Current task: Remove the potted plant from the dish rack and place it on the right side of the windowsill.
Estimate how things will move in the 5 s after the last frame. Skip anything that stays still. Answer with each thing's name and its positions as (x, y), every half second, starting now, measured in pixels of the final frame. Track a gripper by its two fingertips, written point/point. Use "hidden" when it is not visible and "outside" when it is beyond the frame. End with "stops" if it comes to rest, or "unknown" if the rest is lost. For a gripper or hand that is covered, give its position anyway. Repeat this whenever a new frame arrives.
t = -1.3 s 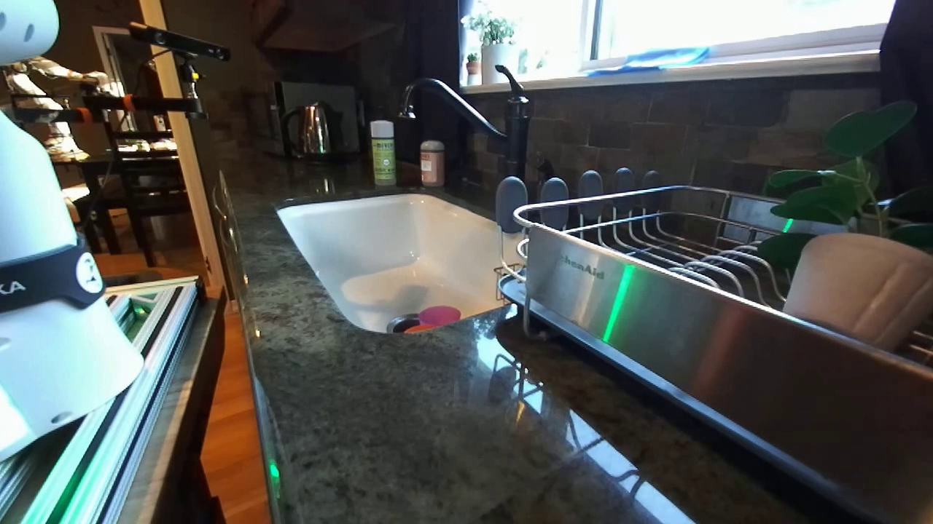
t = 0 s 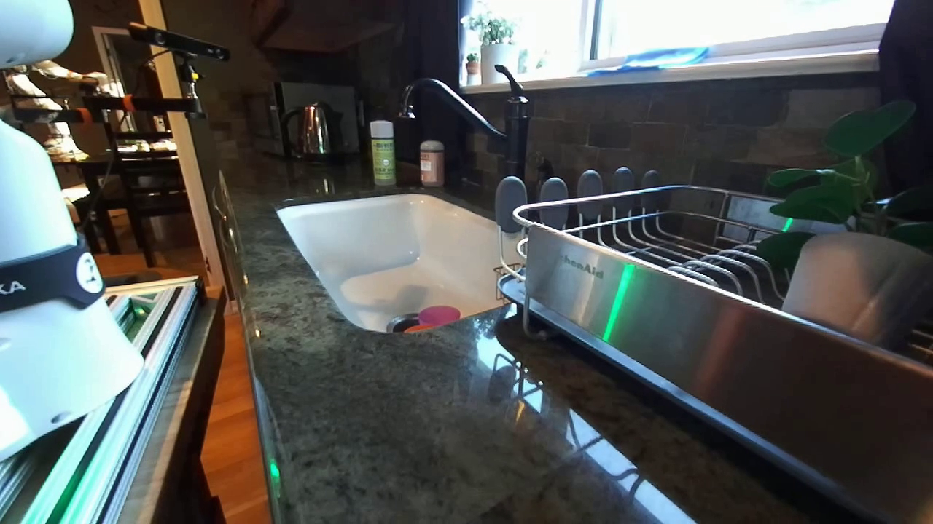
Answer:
black robot gripper: outside outside outside outside (822, 186)/(915, 188) (829, 244)/(916, 233) (849, 251)/(920, 237) (869, 258)/(924, 241) (887, 258)/(928, 240) (900, 237)/(931, 225) (891, 242)/(928, 228)

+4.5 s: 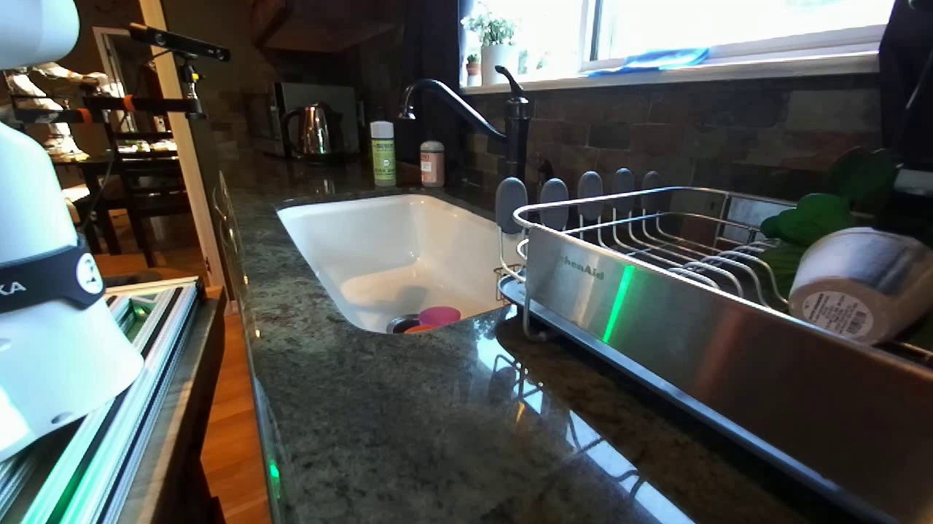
leafy plant in white pot: (859, 258) (857, 256) (852, 255) (846, 254) (840, 253) (840, 258) (840, 258) (840, 258) (840, 258) (840, 258) (836, 249)
black robot gripper: (901, 236)/(932, 224) (890, 243)/(927, 228) (870, 236)/(923, 229) (849, 228)/(919, 229) (828, 220)/(915, 230) (813, 218)/(910, 229) (821, 209)/(917, 221) (793, 224)/(906, 232) (762, 204)/(902, 216) (776, 228)/(889, 227) (799, 243)/(853, 232)

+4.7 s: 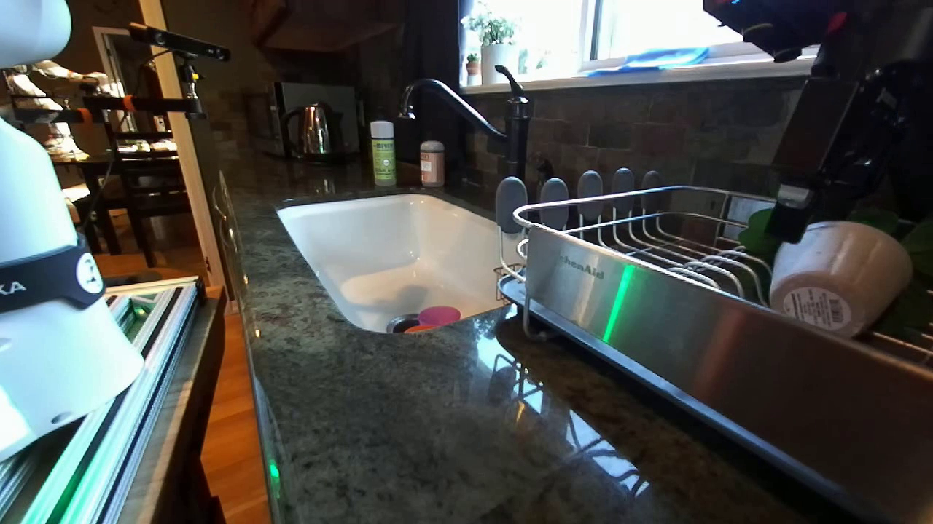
leafy plant in white pot: (840, 258) (834, 245) (841, 242) (848, 248) (851, 254) (851, 256) (845, 250) (837, 243) (832, 232) (844, 192) (844, 145)
black robot gripper: (784, 240)/(880, 233) (806, 244)/(840, 232) (825, 233)/(848, 223) (841, 167)/(891, 168) (860, 145)/(925, 153) (882, 193)/(931, 201) (859, 209)/(899, 211) (832, 222)/(865, 218) (812, 228)/(838, 220) (831, 192)/(855, 186) (836, 150)/(858, 146)

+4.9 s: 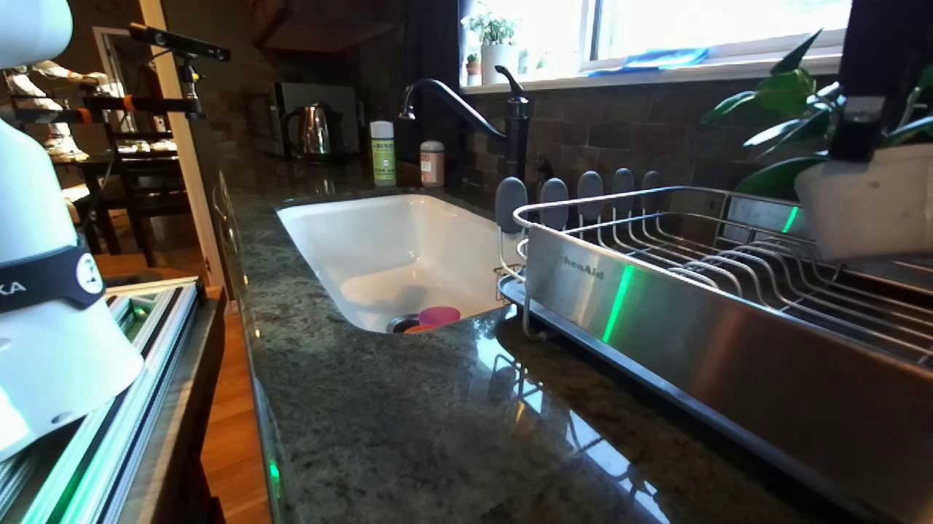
leafy plant in white pot: (854, 157) (779, 72) (724, 44) hidden hidden hidden (700, 0) (731, 0) (739, 1) (745, 6) (751, 13)
black robot gripper: (848, 162)/(870, 157) (760, 80)/(782, 80) (701, 54)/(721, 54) outside outside outside outside outside outside outside outside

